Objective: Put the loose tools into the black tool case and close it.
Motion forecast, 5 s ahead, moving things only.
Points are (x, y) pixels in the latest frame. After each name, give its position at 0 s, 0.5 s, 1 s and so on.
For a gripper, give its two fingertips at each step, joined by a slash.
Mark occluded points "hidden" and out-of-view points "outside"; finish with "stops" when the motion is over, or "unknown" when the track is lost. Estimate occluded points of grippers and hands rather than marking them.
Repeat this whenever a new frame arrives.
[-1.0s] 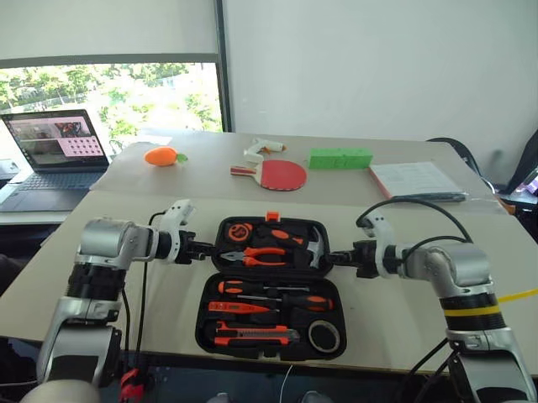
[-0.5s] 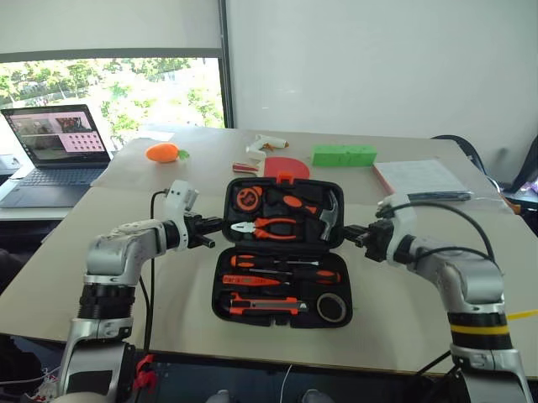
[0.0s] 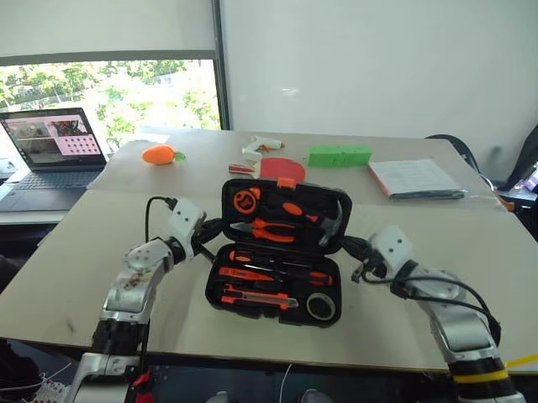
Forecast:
black tool case: (279, 253) (274, 267) (271, 279) (265, 296) (272, 296) (266, 293) (274, 285) (272, 286) (270, 288) stops
left gripper: (227, 221)/(226, 225) (205, 235)/(213, 244) (182, 251)/(199, 270) (157, 269)/(175, 295) (206, 224)/(209, 240) (235, 265)/(233, 269) (245, 278)/(244, 282) (251, 278)/(250, 282) (259, 278)/(257, 282) (256, 272)/(254, 278) (235, 257)/(238, 263)
right gripper: (340, 239)/(340, 243) (344, 249)/(334, 261) (351, 274)/(340, 308) (359, 323)/(355, 376) (331, 359)/(331, 378) (312, 339)/(312, 344) (323, 333)/(323, 338) (305, 343)/(305, 346) (288, 346)/(288, 349) (291, 343)/(291, 347) (303, 327)/(303, 330)

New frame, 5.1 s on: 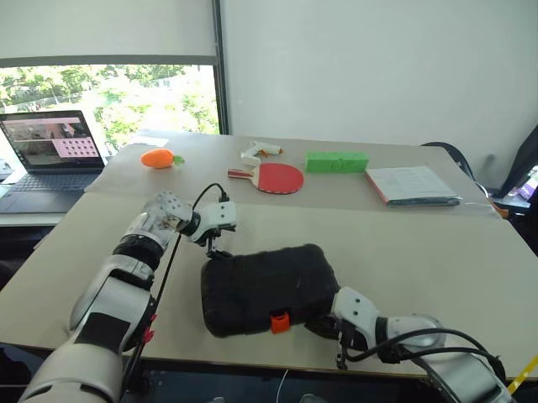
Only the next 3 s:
left gripper: (230, 254)/(235, 260) (234, 216)/(236, 243) (254, 238)/(251, 260) (254, 262)/(251, 275) (254, 280)/(252, 285) (256, 274)/(253, 279) (255, 266)/(252, 278)
right gripper: (305, 323)/(305, 327) (312, 341)/(312, 344) (304, 339)/(304, 342) (294, 334)/(294, 337) (286, 329)/(286, 332) (283, 324)/(283, 328) (301, 312)/(298, 327)

